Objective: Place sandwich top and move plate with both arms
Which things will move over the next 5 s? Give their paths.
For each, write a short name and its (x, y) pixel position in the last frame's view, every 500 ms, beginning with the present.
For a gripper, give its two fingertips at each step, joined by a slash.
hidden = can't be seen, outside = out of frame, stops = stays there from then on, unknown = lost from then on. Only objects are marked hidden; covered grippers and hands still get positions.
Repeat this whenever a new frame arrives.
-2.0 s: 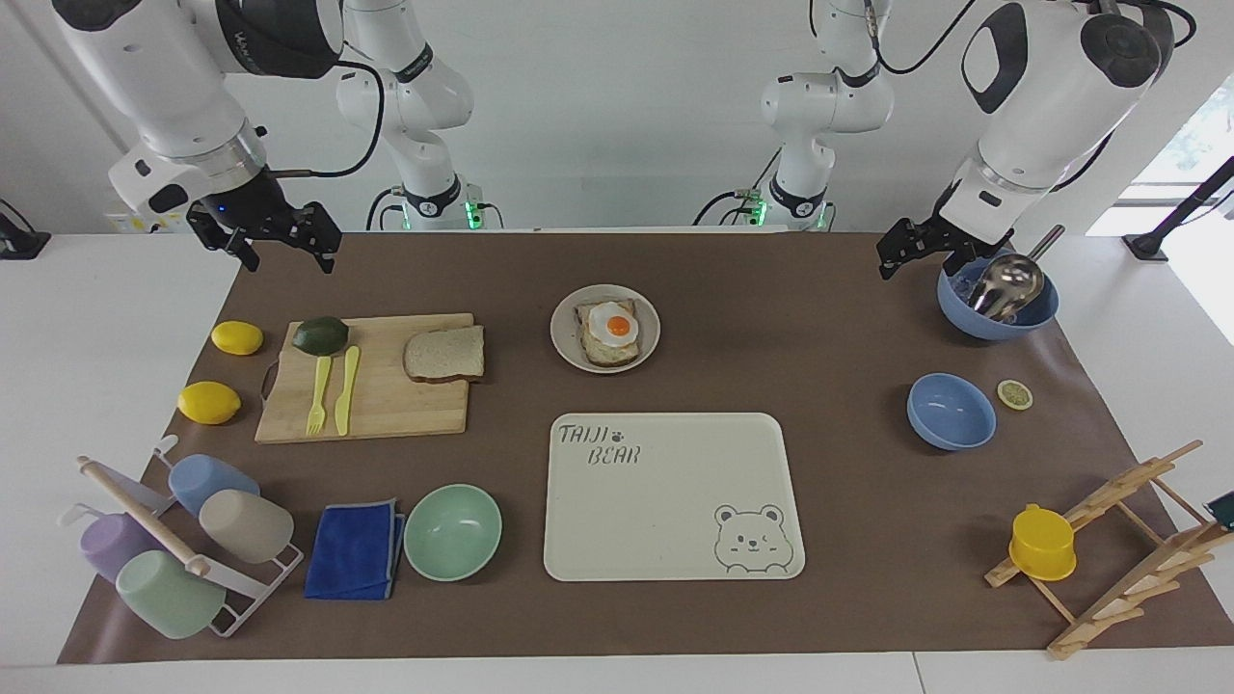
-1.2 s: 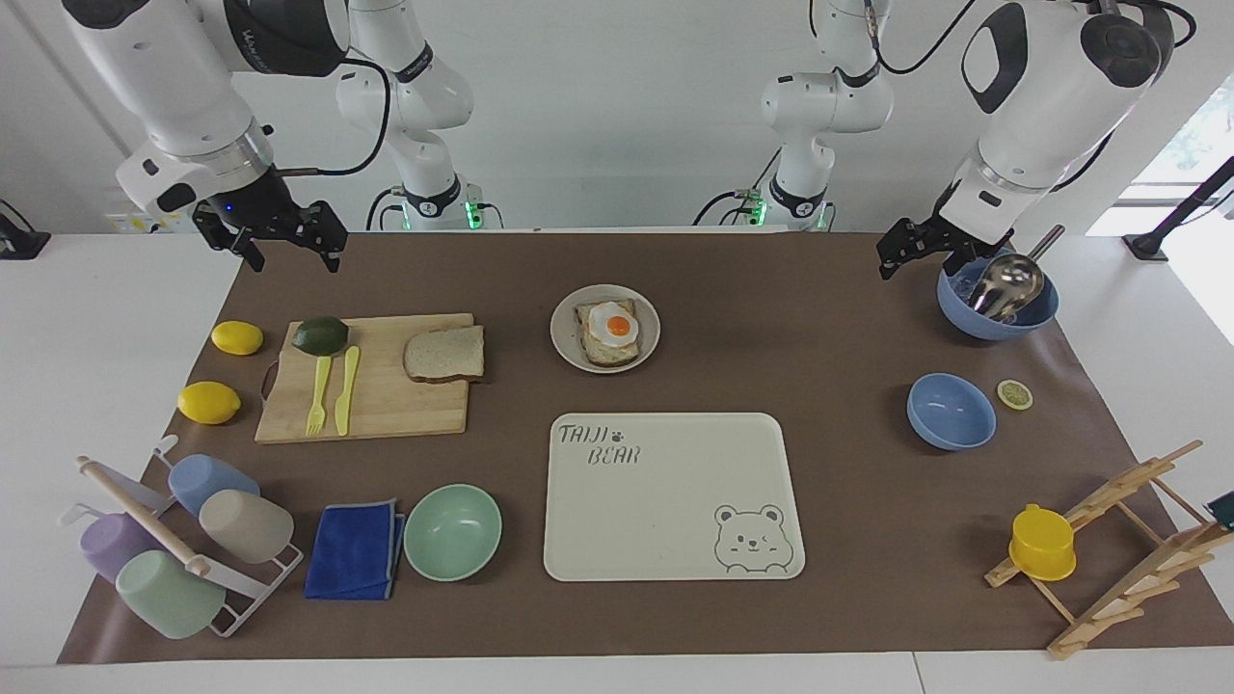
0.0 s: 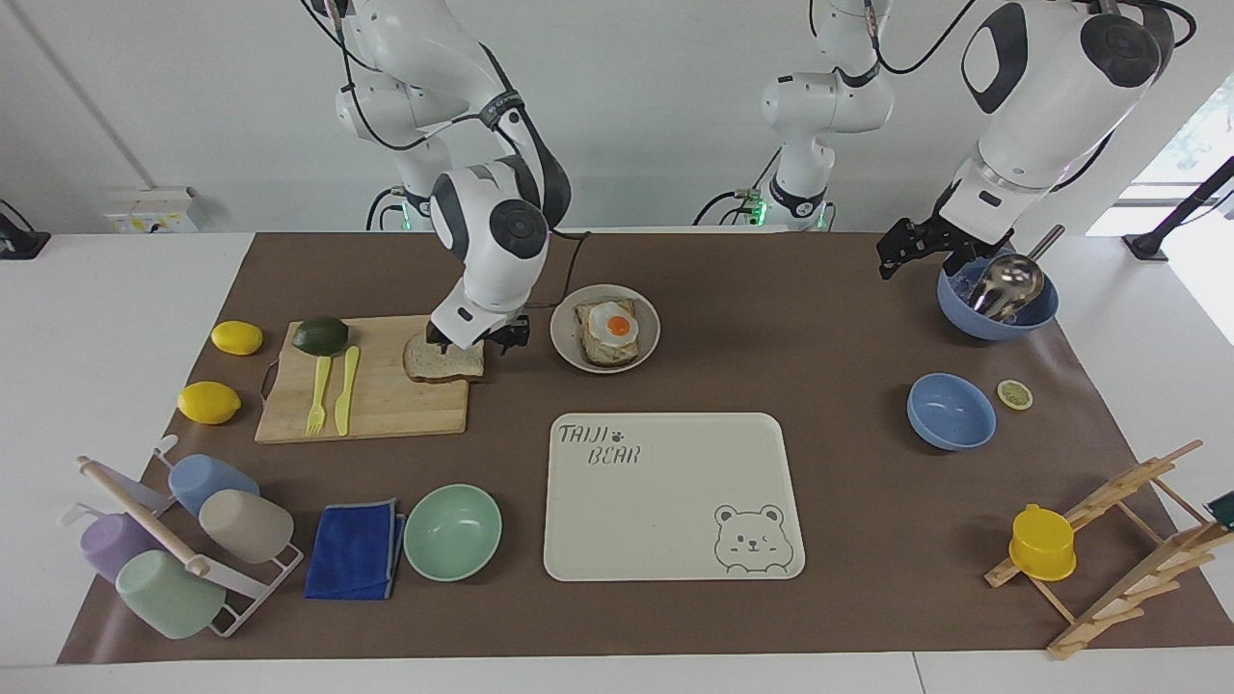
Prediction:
plain bread slice: (443, 353) (443, 353) (443, 355) (439, 356) (442, 355) (489, 343) (583, 321) (604, 321) stops
robot's left gripper: (888, 273)/(948, 269) (888, 273)/(948, 269) (888, 273)/(948, 269) (888, 273)/(948, 269) (888, 273)/(948, 269) (888, 273)/(948, 269) (889, 273)/(948, 269) (889, 273)/(949, 269) (890, 274)/(949, 270) (891, 276)/(950, 271) (833, 293)/(890, 287)
robot's right gripper: (444, 349)/(498, 351) (460, 352)/(509, 353) (453, 350)/(498, 351) (448, 346)/(484, 347) (464, 343)/(473, 343) (523, 320)/(528, 320) (608, 292)/(612, 292) (623, 301)/(627, 301) (621, 302)/(637, 303) (601, 304)/(651, 306) (449, 296)/(510, 304)

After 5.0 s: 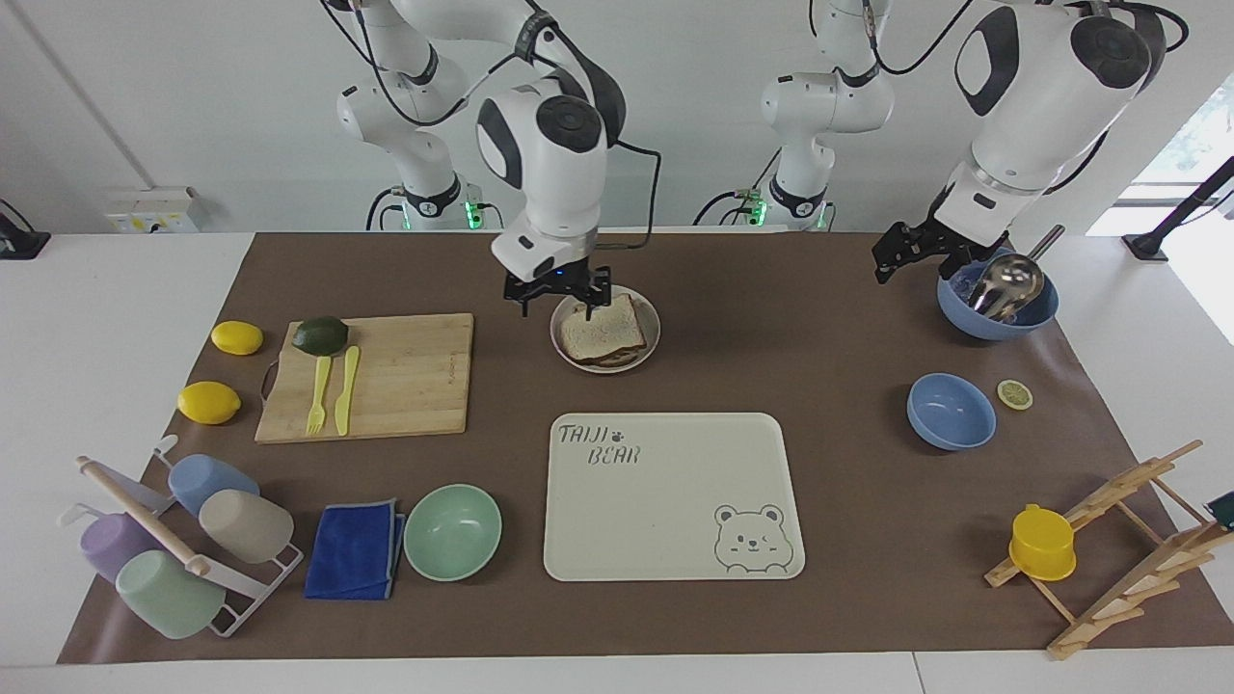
plain bread slice: (602, 328) (602, 328) (602, 328) (602, 328) (602, 328) (602, 328) (598, 328) (615, 345) (654, 397) (676, 466) (674, 483)
round beige plate: (605, 328) (605, 328) (605, 328) (605, 328) (605, 328) (605, 328) (602, 328) (621, 341) (656, 391) (678, 459) (676, 475)
bread slice with fried egg: (609, 332) (609, 332) (609, 332) (609, 332) (609, 332) (609, 332) (604, 332) (621, 347) (656, 397) (678, 465) (676, 481)
robot's left gripper: (833, 293)/(890, 287) (696, 301)/(746, 302) (653, 309)/(698, 312) (641, 316)/(676, 319) (643, 318)/(672, 320) (645, 321)/(665, 322) (649, 324)/(652, 324) (671, 330)/(673, 330) (712, 376)/(714, 375) (736, 440)/(738, 440) (730, 455)/(732, 454)
robot's right gripper: (449, 296)/(510, 304) (314, 260)/(379, 267) (293, 261)/(357, 267) (258, 257)/(327, 260) (254, 254)/(323, 259) (257, 250)/(325, 254) (257, 250)/(326, 254) (259, 250)/(328, 254) (255, 250)/(323, 254) stops

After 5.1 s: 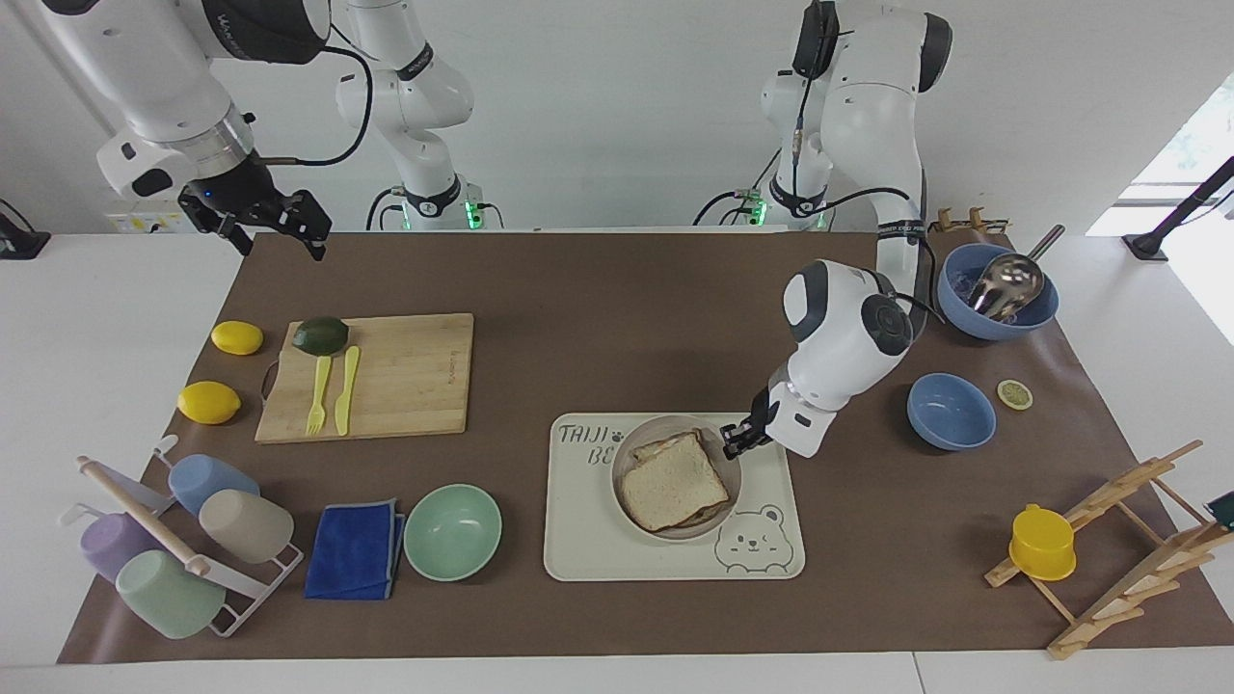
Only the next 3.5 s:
robot's left gripper: (730, 455)/(732, 455) (724, 460)/(744, 455) (790, 425)/(840, 417) (864, 335)/(921, 324) (891, 282)/(948, 271) (856, 274)/(914, 267) (867, 273)/(926, 265) (873, 274)/(932, 265)

